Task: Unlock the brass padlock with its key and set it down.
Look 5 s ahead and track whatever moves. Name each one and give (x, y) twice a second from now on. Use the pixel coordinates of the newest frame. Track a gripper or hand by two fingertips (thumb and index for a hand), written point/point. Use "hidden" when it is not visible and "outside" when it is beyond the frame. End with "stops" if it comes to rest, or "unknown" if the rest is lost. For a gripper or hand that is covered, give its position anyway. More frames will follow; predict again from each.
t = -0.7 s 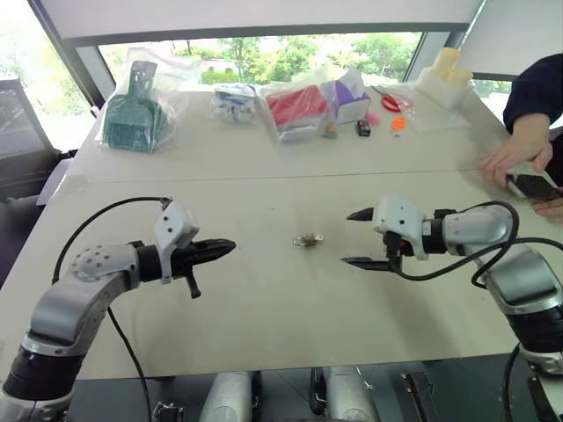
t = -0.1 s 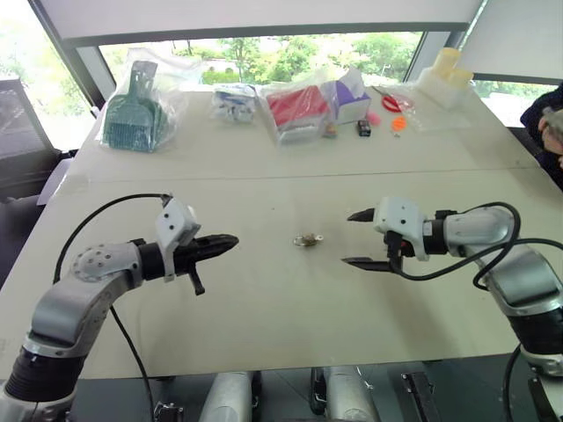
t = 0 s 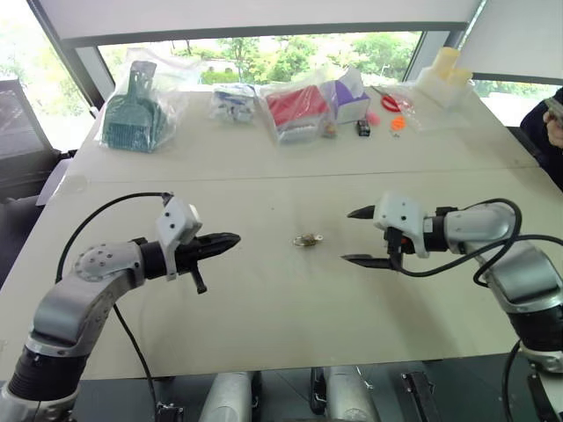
brass padlock: (305, 240) (305, 240) (305, 240) (302, 240) (281, 242) (259, 244) (255, 221) (265, 206) (266, 202) (266, 200) (261, 195)
small silver key: (318, 238) (318, 238) (318, 238) (315, 239) (294, 241) (273, 244) (269, 221) (280, 206) (281, 202) (279, 200) (275, 195)
smartphone: (557, 109) (558, 105) (559, 100) (559, 98) (558, 97) (557, 95) hidden (561, 97) (560, 99) stops
left gripper: (240, 236)/(240, 239) (261, 236)/(265, 253) (282, 236)/(290, 266) (295, 227)/(305, 261) (280, 232)/(287, 257) (266, 237)/(268, 252) (263, 213)/(265, 227) (273, 199)/(276, 212) (274, 194)/(277, 208) (275, 193)/(276, 207) (269, 189)/(272, 202)
right gripper: (347, 215)/(340, 257) (350, 216)/(342, 257) (353, 217)/(343, 257) (358, 218)/(346, 258) (345, 210)/(334, 251) (332, 202)/(322, 244) (305, 180)/(297, 224) (289, 184)/(286, 214) (282, 198)/(282, 203) (282, 197)/(282, 204) (286, 179)/(285, 205)

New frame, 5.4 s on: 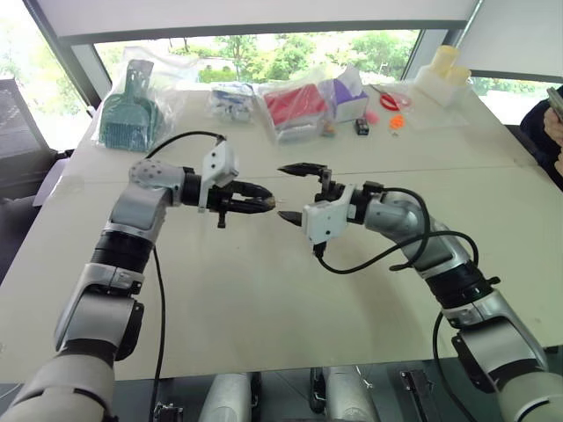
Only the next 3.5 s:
brass padlock: (266, 201) (267, 193) (263, 191) (260, 191) (261, 191) (263, 191) (271, 202) (279, 216)
small silver key: (279, 201) (281, 194) (278, 192) (274, 191) (276, 191) (277, 191) (283, 204) (291, 221)
left gripper: (272, 194)/(274, 207) (276, 188)/(276, 201) (273, 184)/(273, 199) (268, 184)/(271, 203) (264, 192)/(265, 203) (259, 200)/(259, 203) (250, 207)/(250, 210) (235, 222)/(235, 225)
right gripper: (277, 169)/(277, 213) (270, 178)/(273, 203) (269, 185)/(272, 197) (267, 186)/(270, 195) (268, 186)/(271, 196) (270, 186)/(273, 196) (274, 195)/(277, 209) (281, 207)/(283, 225)
hand on the right: (561, 154)/(556, 164) (561, 153)/(556, 164) (561, 152)/(556, 164) (560, 150)/(555, 162) (559, 147)/(554, 158) (558, 144)/(553, 155) stops

